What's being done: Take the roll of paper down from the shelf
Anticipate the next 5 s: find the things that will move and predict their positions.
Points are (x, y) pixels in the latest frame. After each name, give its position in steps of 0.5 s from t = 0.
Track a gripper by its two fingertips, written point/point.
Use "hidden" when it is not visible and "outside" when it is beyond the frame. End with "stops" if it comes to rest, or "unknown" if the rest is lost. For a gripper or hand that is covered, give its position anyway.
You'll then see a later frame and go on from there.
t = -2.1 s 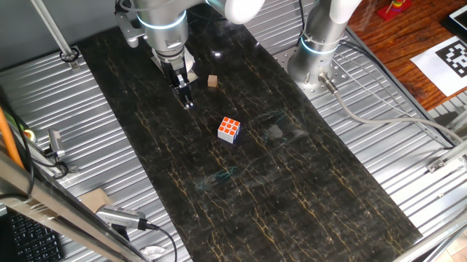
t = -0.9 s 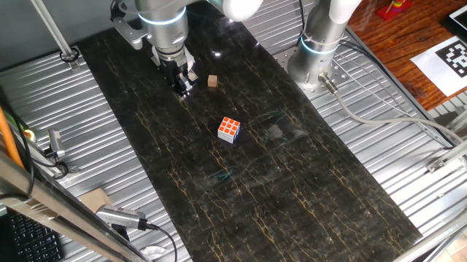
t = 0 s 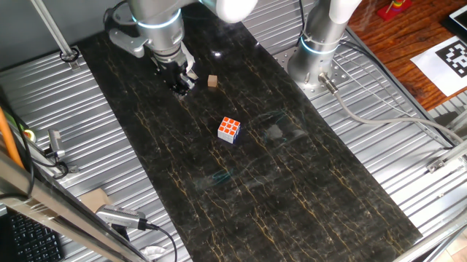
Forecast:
gripper: (180, 97)/(180, 97) (180, 95)/(180, 95) (181, 83)/(181, 83) (182, 73)/(182, 73) (183, 62)/(183, 62) stops

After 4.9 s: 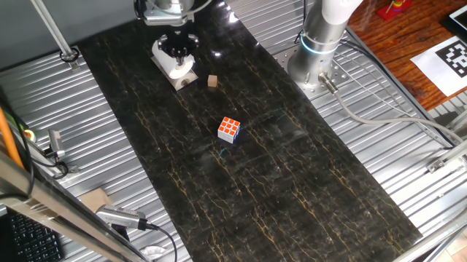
gripper: (179, 63)/(179, 63) (179, 62)/(179, 62) (177, 56)/(177, 56) (175, 52)/(175, 52) (176, 51)/(169, 54) (181, 49)/(163, 58) (184, 47)/(159, 60) (184, 50)/(160, 62) (185, 52)/(161, 64) (184, 55)/(165, 63) (183, 55)/(166, 62)

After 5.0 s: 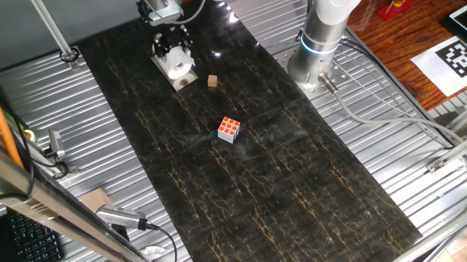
white paper roll: (174, 60) (176, 62) (178, 65) (180, 70) (182, 75) (182, 78) stops
gripper: (183, 55)/(166, 62) (184, 56)/(166, 63) (186, 60)/(167, 66) (189, 64)/(170, 70) (191, 71)/(172, 76) (192, 76)/(172, 80) stops

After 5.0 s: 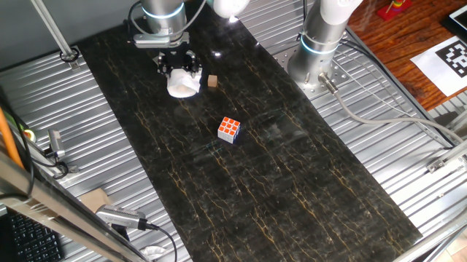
white paper roll: (184, 80) (184, 80) (189, 86) (193, 92) (196, 95) (196, 96) (194, 100) (192, 108) stops
gripper: (191, 77)/(171, 78) (191, 79)/(171, 77) (196, 88)/(176, 83) (201, 99)/(183, 91) (201, 101)/(184, 93) (201, 100)/(183, 94) (204, 99)/(181, 93) (203, 97)/(182, 91) (202, 90)/(189, 84) (195, 87)/(194, 86) (193, 87)/(193, 87)

